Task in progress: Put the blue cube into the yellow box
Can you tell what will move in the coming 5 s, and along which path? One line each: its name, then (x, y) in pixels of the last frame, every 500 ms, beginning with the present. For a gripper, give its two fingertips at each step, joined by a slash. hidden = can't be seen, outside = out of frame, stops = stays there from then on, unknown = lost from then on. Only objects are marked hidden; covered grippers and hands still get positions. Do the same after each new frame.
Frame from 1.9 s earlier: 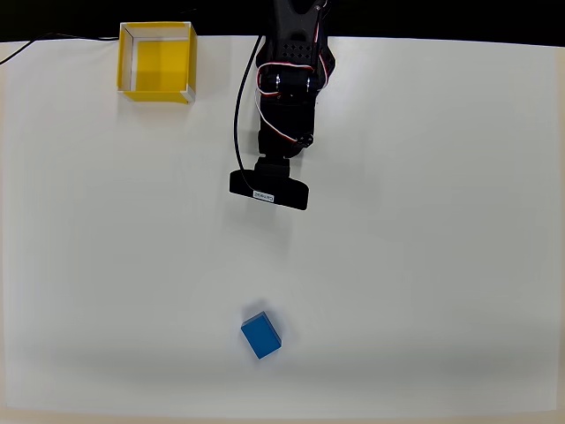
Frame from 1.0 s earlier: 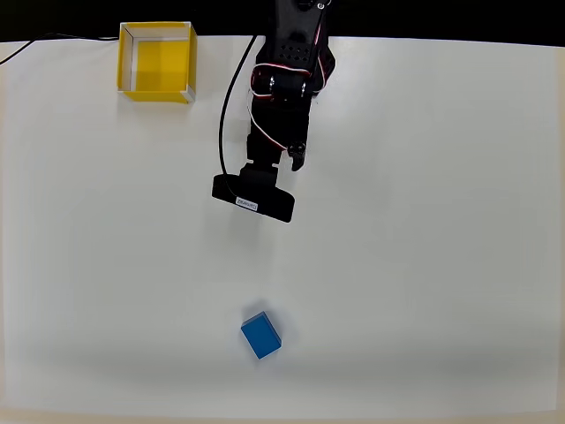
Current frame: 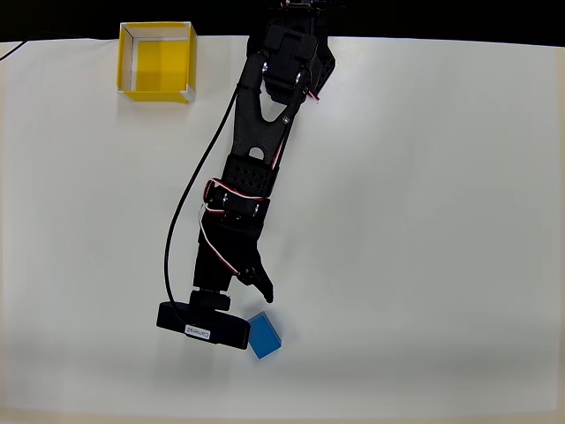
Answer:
blue cube: (261, 336) (261, 336) (261, 336) (261, 336) (261, 336) (261, 336) (261, 336) (257, 337) (249, 344) (234, 361) (167, 345)
gripper: (213, 302)/(264, 309) (221, 330)/(269, 330) (214, 344)/(261, 345) (228, 351)/(276, 351) (238, 353)/(288, 352) (240, 343)/(290, 342) (240, 344)/(277, 344) (240, 345)/(264, 344) (240, 346)/(263, 345) (230, 367)/(254, 368) (157, 366)/(185, 374)

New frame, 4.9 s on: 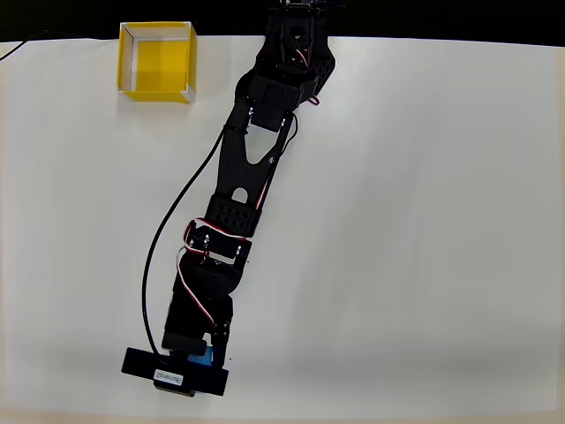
blue cube: (195, 365) (54, 268) (51, 133) (86, 87) (116, 59) (138, 56) hidden hidden hidden (169, 50) (169, 50)
gripper: (178, 375)/(206, 381) (32, 252)/(51, 274) (50, 123)/(57, 149) (82, 72)/(84, 98) (120, 46)/(119, 70) (143, 43)/(140, 66) (143, 40)/(138, 75) (144, 37)/(145, 45) (144, 99)/(144, 99) (235, 191)/(235, 191) (282, 180)/(282, 180)

